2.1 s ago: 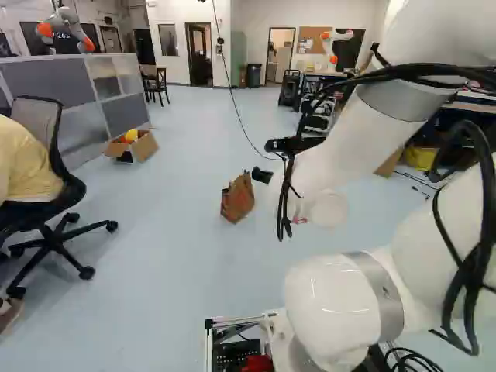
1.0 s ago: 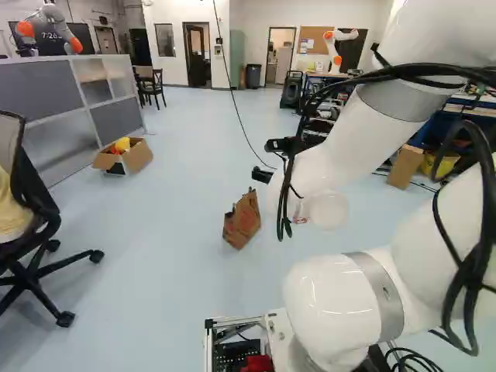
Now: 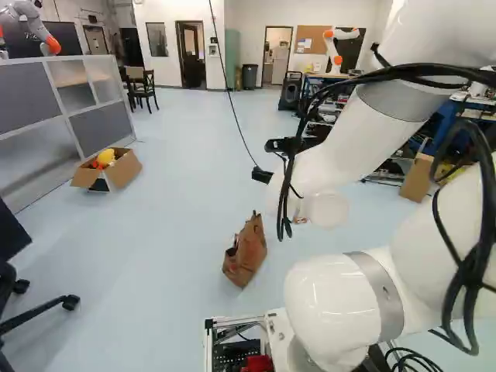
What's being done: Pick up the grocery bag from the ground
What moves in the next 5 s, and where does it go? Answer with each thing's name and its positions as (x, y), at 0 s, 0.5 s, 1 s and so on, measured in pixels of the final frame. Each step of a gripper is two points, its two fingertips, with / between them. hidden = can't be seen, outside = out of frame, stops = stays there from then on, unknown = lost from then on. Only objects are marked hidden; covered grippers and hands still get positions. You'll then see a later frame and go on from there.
robot's right gripper: (256, 169)/(289, 168) (252, 164)/(284, 162) (245, 163)/(275, 161) (240, 172)/(268, 169) (237, 183)/(264, 181) (236, 191)/(262, 197) (234, 200)/(259, 209) (235, 207)/(259, 217) (236, 212)/(260, 221) (236, 217)/(259, 226) (236, 222)/(259, 231)

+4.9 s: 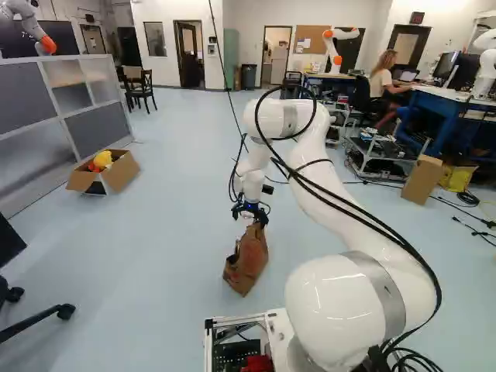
brown paper grocery bag: (246, 259) (246, 259) (246, 259) (246, 259) (246, 259) (246, 259) (245, 259) (242, 255) (244, 250) (243, 246) (245, 242)
robot's right gripper: (236, 221)/(259, 230) (236, 226)/(258, 234) (236, 230)/(258, 239) (236, 235)/(258, 243) (236, 238)/(257, 246) (245, 243)/(248, 244) (246, 242)/(247, 242) (246, 237)/(247, 238) (247, 232)/(247, 233) (247, 228)/(248, 228) (248, 224)/(248, 224)

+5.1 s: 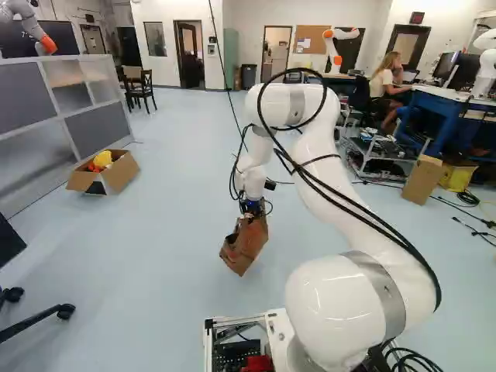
brown paper grocery bag: (245, 242) (246, 237) (246, 234) (248, 232) (249, 231) (250, 229) (250, 227) (250, 225) (251, 219) (253, 214) (257, 204)
robot's right gripper: (248, 223)/(248, 223) (248, 219)/(249, 219) (249, 216)/(250, 216) (251, 214)/(251, 214) (252, 212)/(253, 213) (253, 210)/(254, 210) (254, 207)/(255, 207) (255, 204)/(256, 205) (256, 202)/(257, 202) (259, 196)/(260, 196) (263, 187)/(264, 187)

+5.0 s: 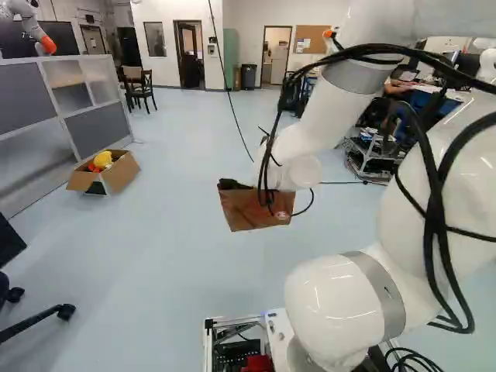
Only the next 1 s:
brown paper grocery bag: (257, 204) (260, 193) (261, 185)
robot's right gripper: (263, 187)/(264, 187) (267, 177)/(268, 177) (269, 171)/(270, 171)

